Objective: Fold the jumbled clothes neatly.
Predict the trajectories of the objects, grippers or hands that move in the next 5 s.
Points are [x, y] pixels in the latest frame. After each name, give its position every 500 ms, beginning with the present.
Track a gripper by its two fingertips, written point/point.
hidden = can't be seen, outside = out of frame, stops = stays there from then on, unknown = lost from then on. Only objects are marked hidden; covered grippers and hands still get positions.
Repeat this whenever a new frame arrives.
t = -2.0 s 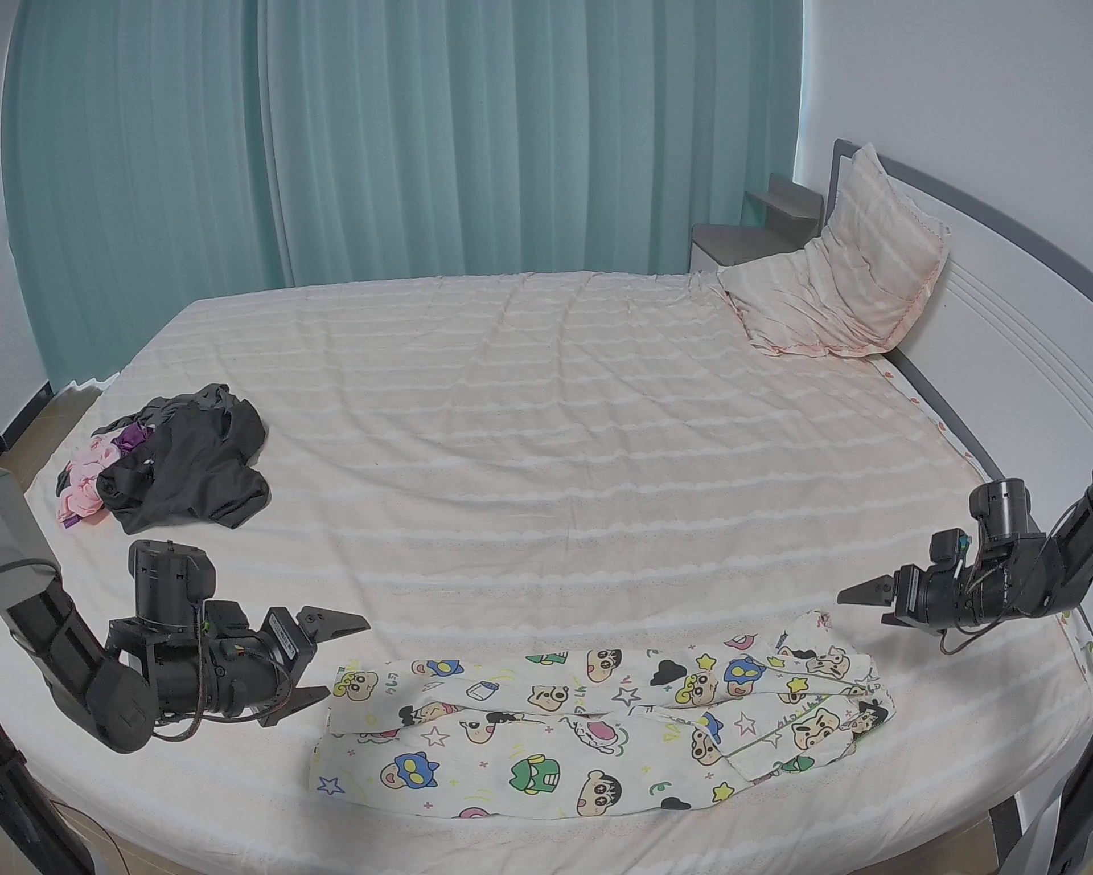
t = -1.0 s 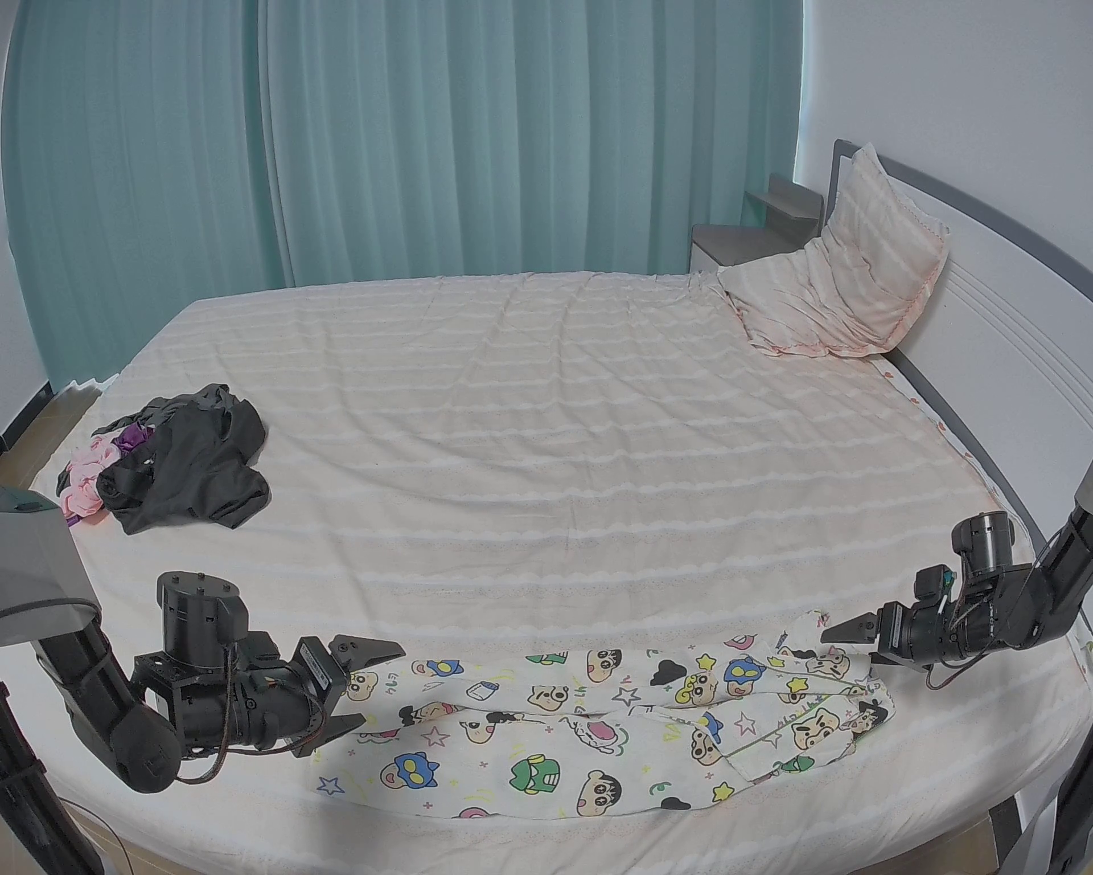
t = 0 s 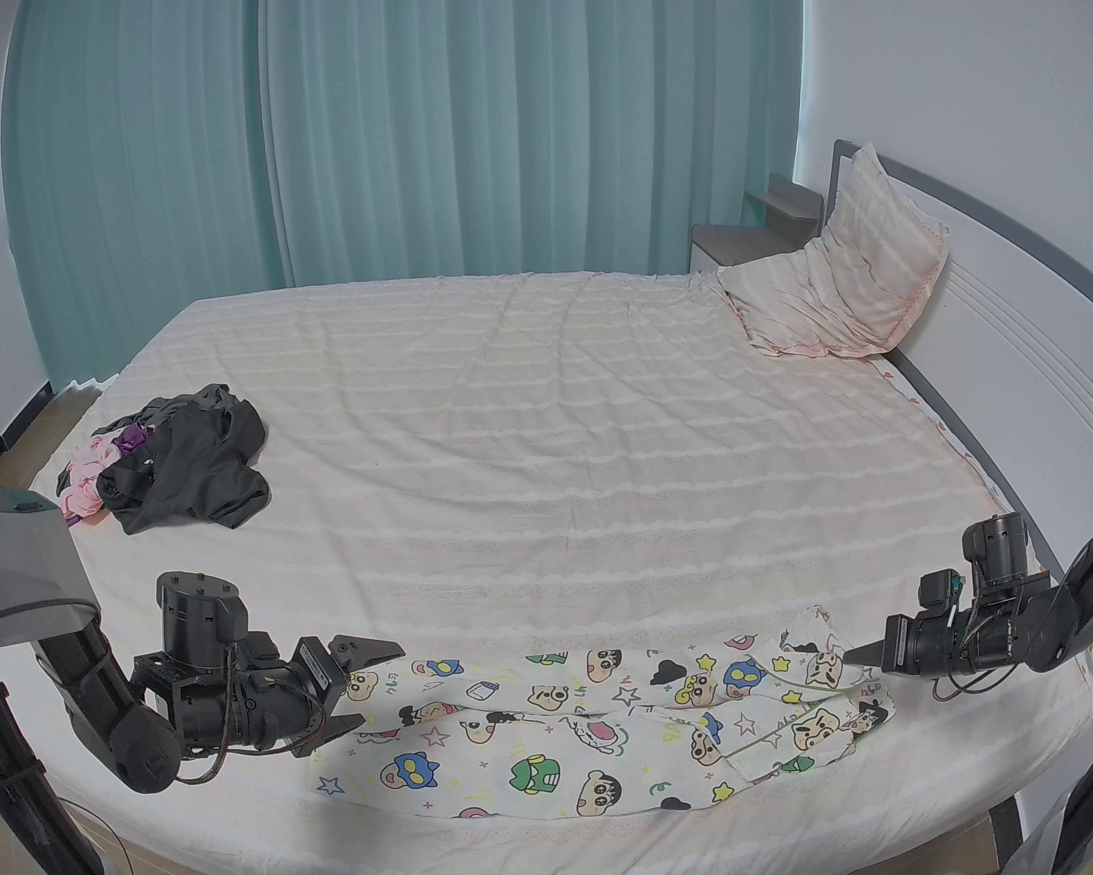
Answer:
robot's right gripper: [846, 658]/[848, 658] [843, 634]/[845, 634] [822, 600]/[825, 600] [804, 607]/[844, 608] [783, 575]/[842, 585] [740, 636]/[799, 655] [738, 606]/[796, 624] [719, 629]/[780, 624] [713, 633]/[751, 629] [728, 626]/[731, 626] [686, 638]/[741, 628]

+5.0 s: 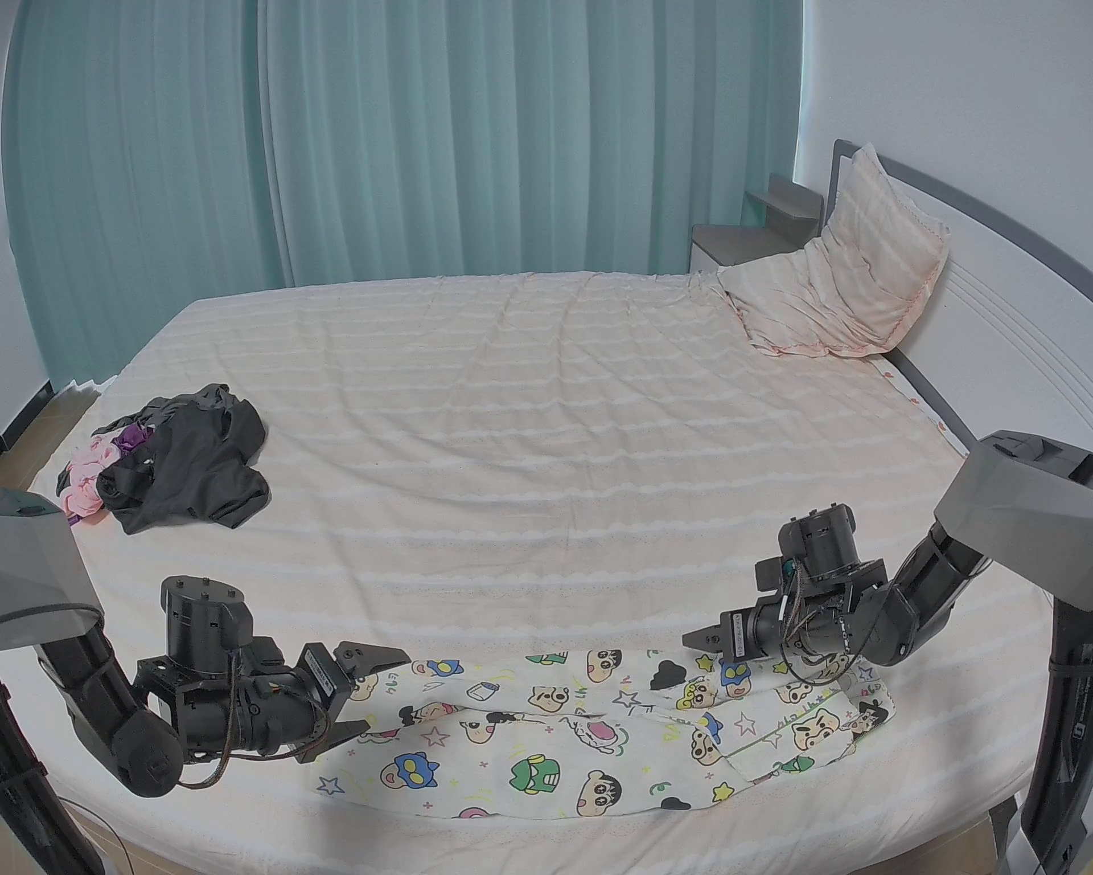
white cartoon-print garment: [599, 721] [599, 721] [599, 721] [599, 719] [599, 699] [630, 695] [658, 698] [669, 702] stops
robot's left gripper: [368, 723]/[406, 659] [368, 723]/[407, 659] [372, 725]/[411, 661] [378, 724]/[424, 663] [385, 721]/[427, 656] [373, 703]/[409, 633] [384, 677]/[442, 631] [400, 682]/[475, 665] [413, 690]/[487, 679] [431, 682]/[479, 674] [442, 662]/[445, 661]
robot's right gripper: [686, 638]/[741, 628] [734, 604]/[797, 605] [748, 622]/[803, 642] [773, 612]/[820, 651] [767, 623]/[812, 663] [768, 621]/[812, 662] [760, 624]/[805, 663] stops

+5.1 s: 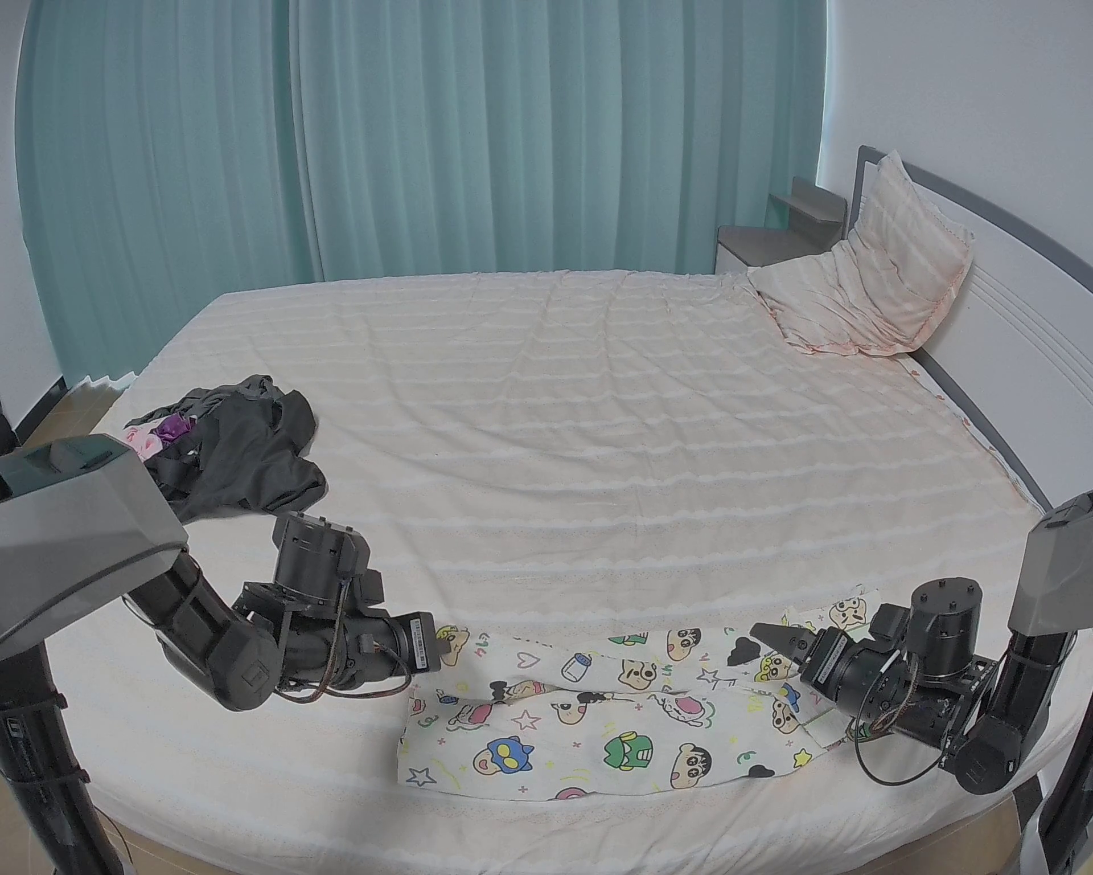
robot's left gripper: [444, 648]/[447, 647] [444, 667]/[447, 667] [425, 716]/[428, 717] [428, 719]/[431, 721] [425, 715]/[428, 717] [424, 712]/[428, 713] [425, 700]/[428, 701] [420, 655]/[423, 656] [421, 621]/[424, 621] [414, 671]/[417, 670] [422, 688]/[425, 687]
robot's right gripper: [756, 629]/[802, 667] [757, 630]/[802, 667] [756, 632]/[802, 669] [824, 602]/[871, 634] [855, 597]/[905, 622] [846, 618]/[893, 635] [872, 617]/[875, 618] [898, 605]/[900, 606] [894, 613]/[896, 614] [881, 599]/[926, 625] [876, 620]/[919, 656]

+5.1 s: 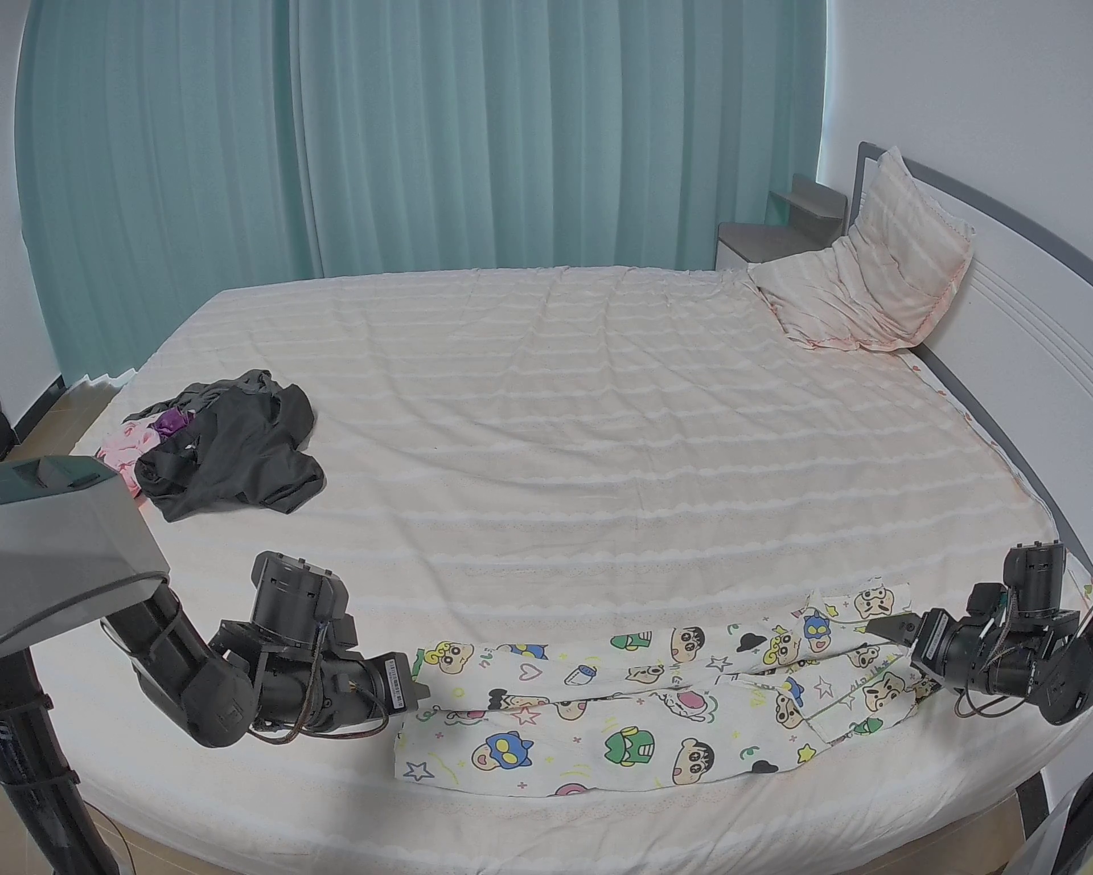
white cartoon-print garment: [671, 696] [671, 696] [671, 696] [671, 696] [667, 696] [634, 695] [585, 692] [561, 686] [537, 680] [536, 677] [564, 676]
robot's left gripper: [419, 693]/[426, 691] [390, 702]/[463, 685] [398, 705]/[469, 688] [416, 710]/[488, 696] [448, 707]/[454, 706] [404, 682]/[408, 681] [283, 637]/[286, 634] [172, 584]/[174, 581] [288, 560]/[291, 556] [523, 550]/[528, 547] [612, 569]/[617, 567]

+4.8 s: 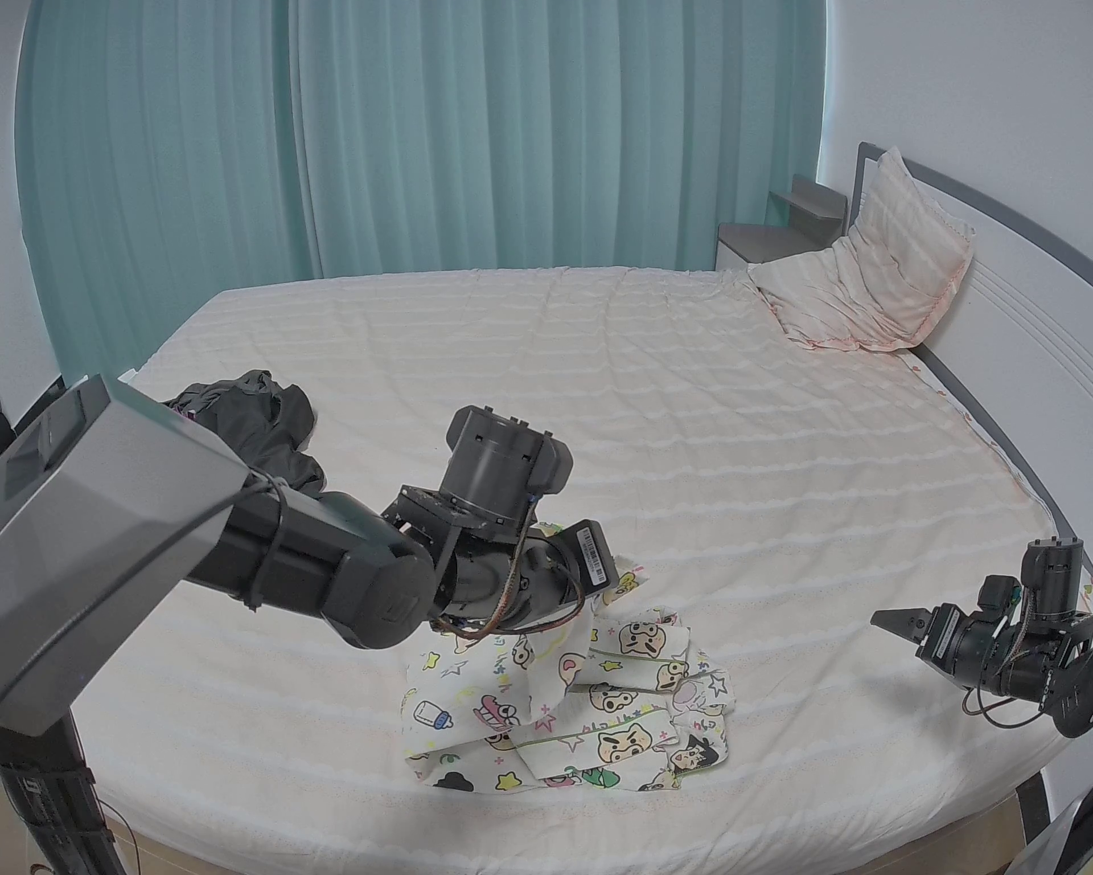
white cartoon-print garment: [557, 677] [574, 675] [576, 676] [577, 676] [579, 677] [610, 675] [637, 675] [646, 680] [650, 682] stops
robot's left gripper: [594, 580]/[599, 578] [639, 564]/[648, 559] [593, 604]/[682, 563] [471, 674]/[553, 616] [409, 680]/[466, 596] [394, 664]/[437, 570] [392, 671]/[436, 579] stops
robot's right gripper: [875, 618]/[919, 651] [874, 622]/[918, 654] [871, 626]/[915, 657] [825, 642]/[871, 675] [753, 645]/[808, 675] [727, 650]/[786, 677] [739, 652]/[800, 672] [749, 667]/[791, 678] [793, 680]/[796, 680] [812, 695]/[815, 695] [778, 631]/[838, 646]

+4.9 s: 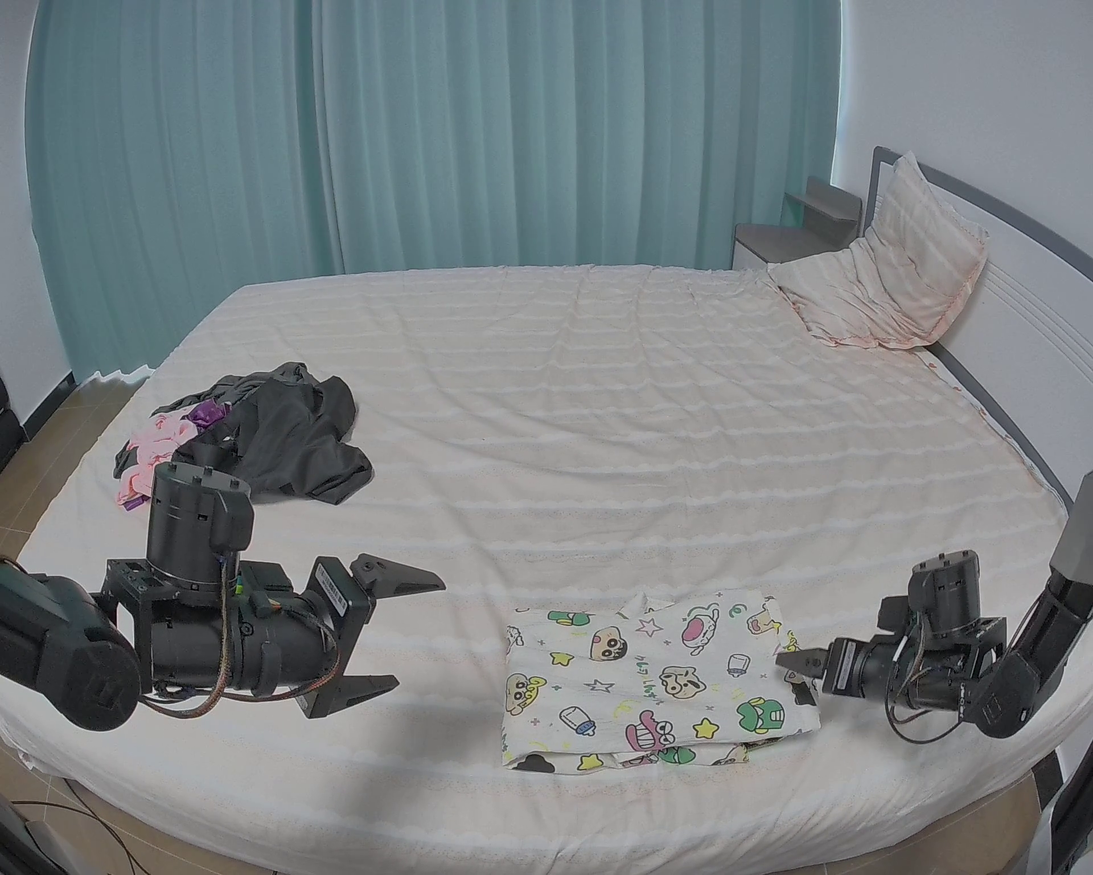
white cartoon-print garment: [658, 684] [658, 684] [658, 684] [658, 684] [659, 678] [658, 678] [658, 678] [658, 678] [649, 682] [640, 687] [633, 693]
robot's left gripper: [396, 677]/[440, 586] [400, 683]/[446, 593] [404, 690]/[452, 601] [405, 685]/[451, 596] [406, 687]/[452, 599] [410, 697]/[459, 612] [450, 690]/[513, 632] [498, 684]/[573, 655] [539, 680]/[562, 672] [531, 678]/[539, 674] [524, 677]/[531, 673]
robot's right gripper: [781, 659]/[839, 670] [745, 574]/[801, 593] [719, 580]/[774, 597] [729, 593]/[745, 597] [768, 581]/[771, 581] [758, 577]/[796, 592] [752, 630]/[803, 646] [715, 670]/[768, 678] [704, 672]/[741, 682] [721, 677]/[725, 678] [722, 678]/[726, 679]

